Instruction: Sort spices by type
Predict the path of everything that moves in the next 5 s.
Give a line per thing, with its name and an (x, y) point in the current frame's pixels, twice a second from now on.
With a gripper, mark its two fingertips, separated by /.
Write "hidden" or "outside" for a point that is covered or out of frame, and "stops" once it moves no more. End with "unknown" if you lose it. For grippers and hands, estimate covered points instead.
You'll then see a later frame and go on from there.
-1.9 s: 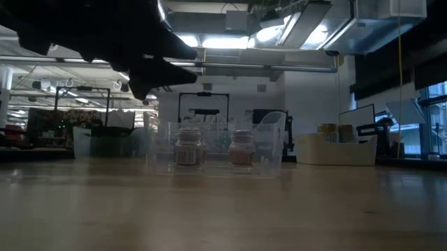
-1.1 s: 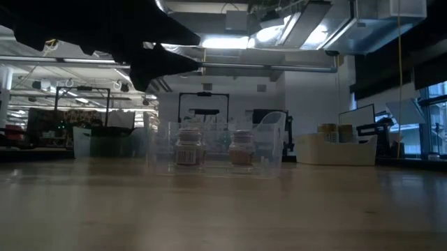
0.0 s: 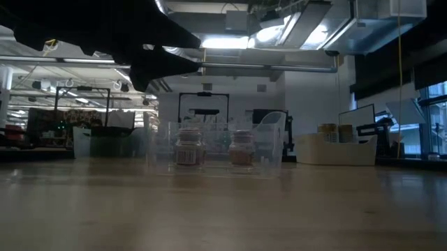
tall spice jar with gold lid: hidden hidden hidden (366, 50) (341, 67) (320, 90) (315, 117) (313, 137) (315, 142) stops
robot's left gripper: (198, 66)/(200, 45) (198, 66)/(200, 45) (198, 65)/(200, 44) (202, 66)/(204, 48) (206, 74)/(211, 59) (208, 76)/(213, 67) (208, 79)/(214, 72) (207, 82)/(213, 76) stops
robot's right gripper: outside outside outside (395, 37)/(388, 41) (336, 65)/(341, 60) (314, 87)/(323, 85) (311, 114)/(319, 111) (309, 134)/(317, 129) (313, 131)/(321, 126) (309, 93)/(315, 90) (335, 56)/(334, 61)

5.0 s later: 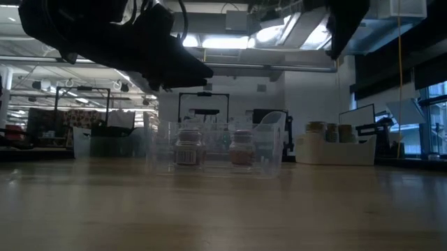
robot's left gripper: (207, 82)/(213, 75) (211, 64)/(216, 53) (212, 60)/(217, 48) (212, 60)/(217, 48) (212, 60)/(217, 48) (212, 60)/(217, 48) (212, 60)/(217, 48) (212, 59)/(217, 47) (212, 60)/(217, 47) (206, 83)/(211, 76) (183, 92)/(184, 87)
robot's right gripper: (335, 56)/(334, 61) outside/(399, 25) outside outside outside outside outside outside outside (418, 103)/(392, 103) (263, 59)/(260, 66)

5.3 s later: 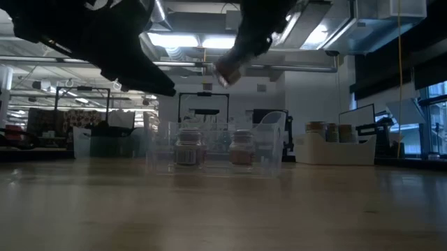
small glass jar of brown spice: (231, 68) (240, 119) (246, 142) (244, 149) (237, 149) stops
robot's left gripper: (175, 92)/(174, 86) (173, 95)/(173, 90) (173, 94)/(173, 89) (173, 94)/(174, 89) (173, 94)/(174, 89) (174, 94)/(175, 89) (176, 96)/(179, 91) (181, 73)/(181, 70) (143, 41)/(143, 41) (119, 42)/(119, 42) (109, 42)/(109, 42)
robot's right gripper: (232, 63)/(232, 70) (241, 118)/(239, 120) (250, 150)/(247, 148) (250, 150)/(246, 148) (268, 127)/(259, 127) (309, 27)/(289, 42) (332, 34)/(320, 42) (335, 50)/(329, 57) (354, 38)/(346, 47) (350, 55)/(345, 61) (347, 76)/(345, 77)

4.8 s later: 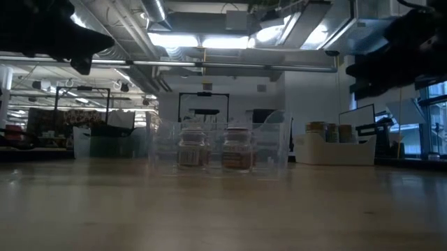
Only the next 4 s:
robot's left gripper: (113, 42)/(112, 42) (106, 46)/(106, 46) (112, 55)/(112, 55) (110, 54)/(110, 54) stops
robot's right gripper: (346, 72)/(346, 72) (346, 73)/(345, 74) (349, 61)/(348, 62) (360, 65)/(358, 67) (361, 64)/(359, 65) stops

